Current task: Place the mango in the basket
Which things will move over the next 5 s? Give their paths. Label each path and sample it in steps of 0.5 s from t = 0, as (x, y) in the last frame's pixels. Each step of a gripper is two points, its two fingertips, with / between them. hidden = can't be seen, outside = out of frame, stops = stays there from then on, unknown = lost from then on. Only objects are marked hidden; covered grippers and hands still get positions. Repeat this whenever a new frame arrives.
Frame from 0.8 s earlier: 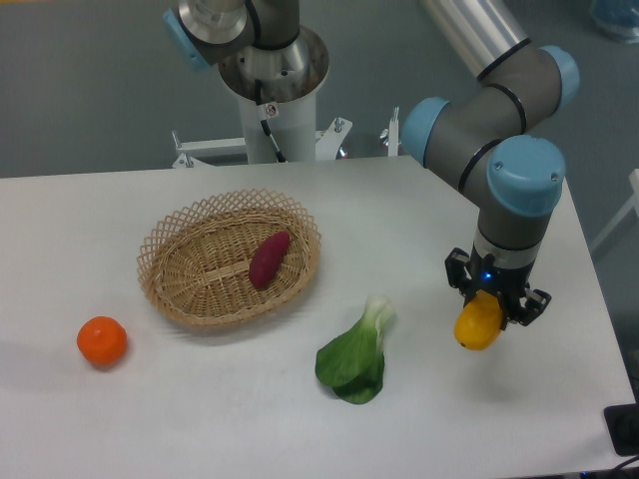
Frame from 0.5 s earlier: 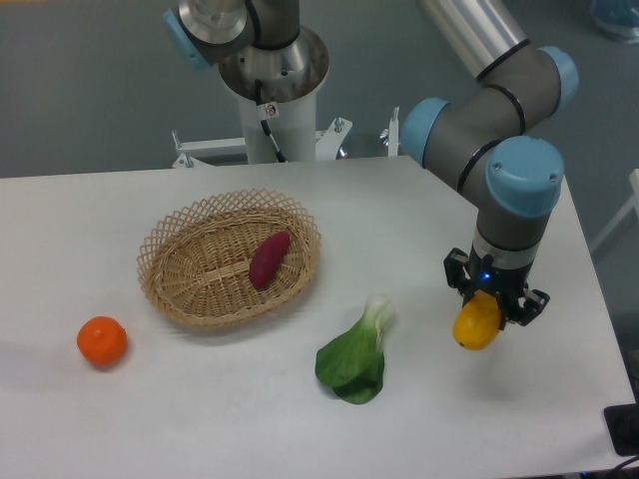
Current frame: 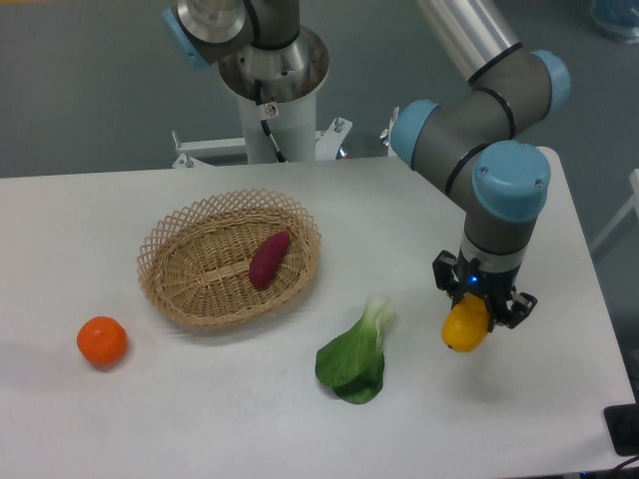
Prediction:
yellow mango: (470, 318) (429, 312) (362, 296) (285, 280) (245, 274) (231, 272) (225, 275) stops
gripper: (489, 323)/(465, 310) (453, 322)/(430, 307) (380, 302)/(361, 286) (289, 292)/(275, 273) (239, 279)/(228, 260) (239, 280)/(221, 251) (243, 288)/(218, 248) (303, 304)/(270, 266) (402, 332)/(359, 296) (468, 326)/(421, 289) (493, 324)/(446, 286)

